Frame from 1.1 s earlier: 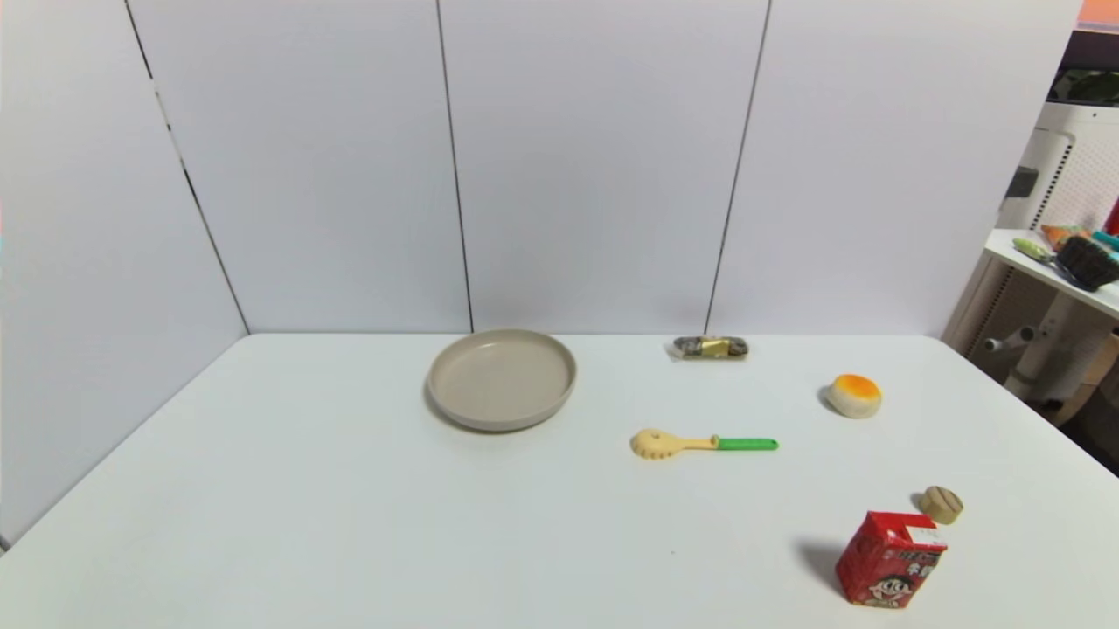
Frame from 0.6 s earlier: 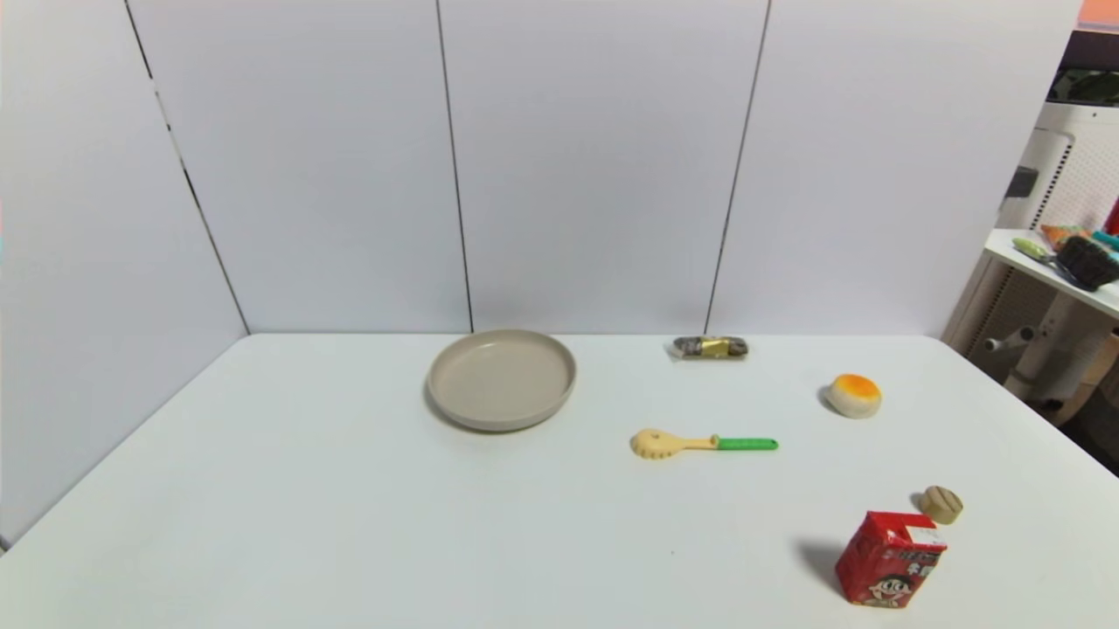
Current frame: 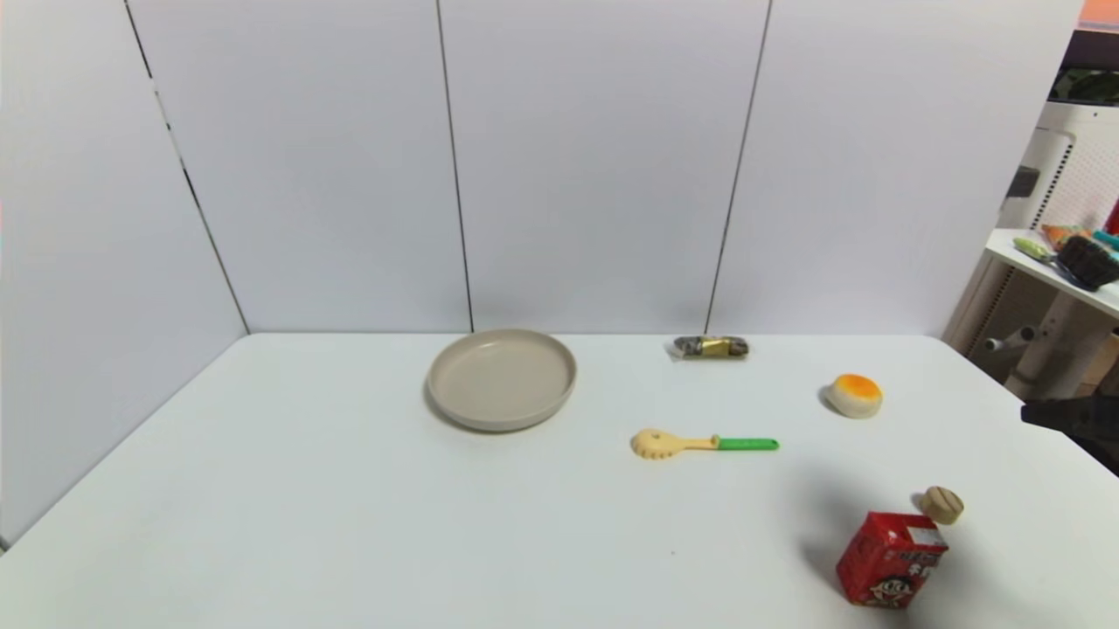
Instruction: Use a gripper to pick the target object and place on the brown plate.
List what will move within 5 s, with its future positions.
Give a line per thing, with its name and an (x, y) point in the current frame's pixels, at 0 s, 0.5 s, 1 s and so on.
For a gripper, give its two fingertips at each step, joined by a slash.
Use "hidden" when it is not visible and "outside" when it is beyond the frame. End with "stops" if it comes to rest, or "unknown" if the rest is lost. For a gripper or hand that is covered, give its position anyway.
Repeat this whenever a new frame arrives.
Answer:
small wooden cylinder: (942, 505) (942, 505) (942, 505) (942, 505) (942, 505) (942, 505) (946, 506) (916, 455) (844, 343) (650, 299) (552, 341)
black gripper: (1021, 414)/(1117, 446) (977, 471)/(1093, 483) (932, 488)/(1039, 499) (911, 495)/(1012, 505) (898, 500)/(994, 508) (895, 501)/(990, 508) (915, 506)/(974, 509) (892, 456)/(928, 458) (822, 346)/(853, 345) (634, 301)/(656, 304) (538, 339)/(559, 345)

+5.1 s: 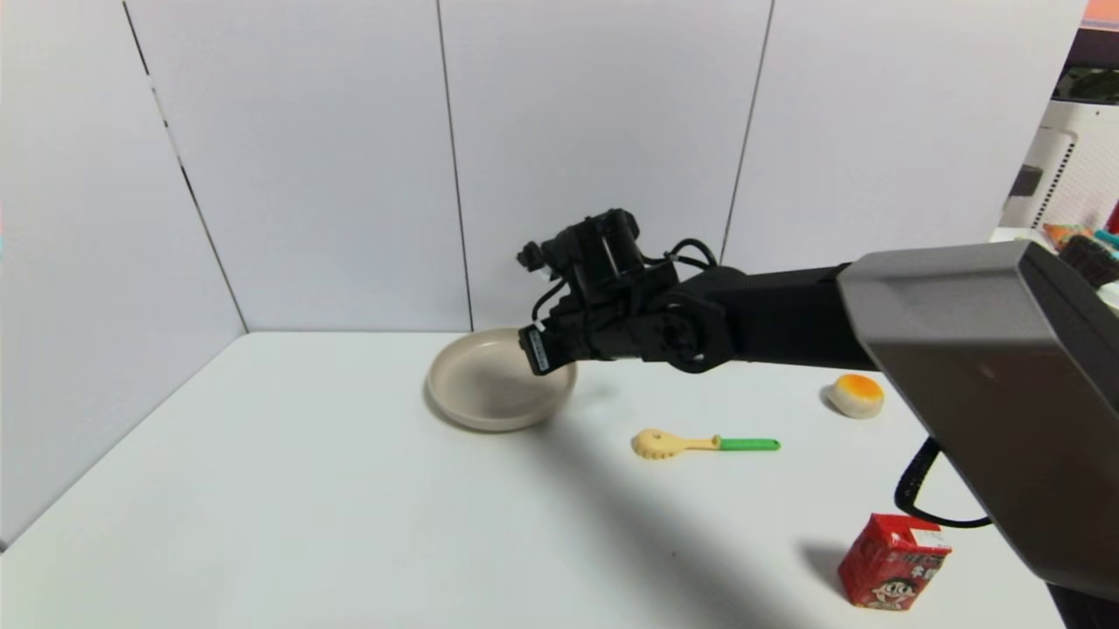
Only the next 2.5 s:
small wooden cylinder: (540, 348) (541, 374) (543, 383) stops
black gripper: (526, 344)/(547, 351) (513, 348)/(555, 352) (659, 377)/(727, 366) (887, 423)/(979, 391) (1070, 620)/(1117, 612) outside

